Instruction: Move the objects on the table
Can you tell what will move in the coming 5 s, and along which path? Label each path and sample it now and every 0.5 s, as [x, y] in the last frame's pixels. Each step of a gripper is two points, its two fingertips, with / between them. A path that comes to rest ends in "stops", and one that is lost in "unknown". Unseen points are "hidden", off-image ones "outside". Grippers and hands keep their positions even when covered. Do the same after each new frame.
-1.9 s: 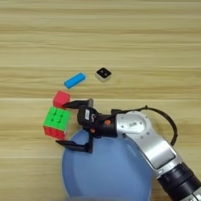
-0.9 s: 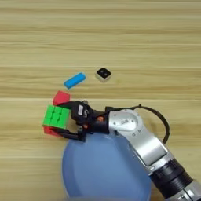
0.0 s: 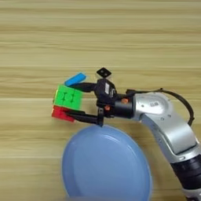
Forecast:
Rubik's cube with green top: [67, 103] [93, 117] [104, 140] [103, 149] stops
red cube: [62, 101] [62, 101] [62, 101] [62, 101] [62, 101] [62, 101] [62, 100] [62, 100] [62, 98] [63, 96] [64, 88]
black two-finger gripper: [69, 86]/[65, 113] [91, 99]/[93, 127] [99, 122]/[104, 151] [95, 122]/[100, 152] [83, 80]/[78, 111] [76, 68]/[66, 96] [71, 76]/[61, 100] [66, 84]/[56, 103] [64, 87]/[54, 103] [64, 87]/[55, 100] [63, 78]/[55, 93]

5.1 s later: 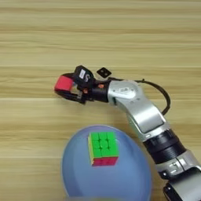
red cube: [64, 86] [83, 90] [102, 103] [122, 118] [141, 137] [137, 156] [134, 162] [132, 166] stops
black two-finger gripper: [62, 75]/[55, 91] [80, 76]/[75, 95] [97, 90]/[95, 111] [113, 105]/[117, 127] [131, 124]/[136, 146] [124, 145]/[132, 168] [121, 148]/[129, 174] [117, 147]/[125, 174] [110, 124]/[115, 153] [104, 100]/[105, 131] [99, 80]/[96, 111]

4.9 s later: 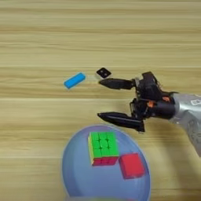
small black and silver camera: [103, 75] [103, 75] [103, 75] [103, 75] [103, 75] [102, 75] [101, 72] [98, 68] [91, 77] [85, 104] [83, 136]
black two-finger gripper: [99, 82]/[97, 114] [101, 71]/[92, 95] [103, 59]/[86, 77] [105, 57]/[86, 71] [106, 59]/[88, 73] [107, 64]/[92, 76] [106, 65]/[93, 75] [102, 60]/[90, 71] [92, 68]/[83, 83] [82, 93]/[79, 114] [74, 125]/[79, 149]

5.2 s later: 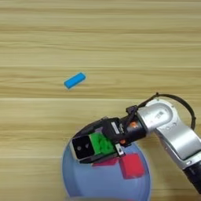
small black and silver camera: [82, 148] [90, 167] [95, 184] [99, 196] [100, 194] [101, 193] stops
black two-finger gripper: [72, 138]/[79, 162] [77, 159]/[90, 183] [81, 180]/[100, 196] [80, 186]/[103, 198] [70, 163]/[94, 191] [59, 141]/[84, 183] [65, 111]/[73, 142] [72, 81]/[63, 102] [76, 64]/[57, 78] [78, 68]/[60, 80] [78, 75]/[62, 87]

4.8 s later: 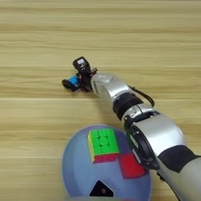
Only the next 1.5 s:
blue rectangular block: [75, 80] [74, 90] [73, 100] [72, 110]
black two-finger gripper: [79, 71]/[62, 82] [75, 81]/[61, 95] [71, 91]/[61, 109] [67, 100]/[60, 123]

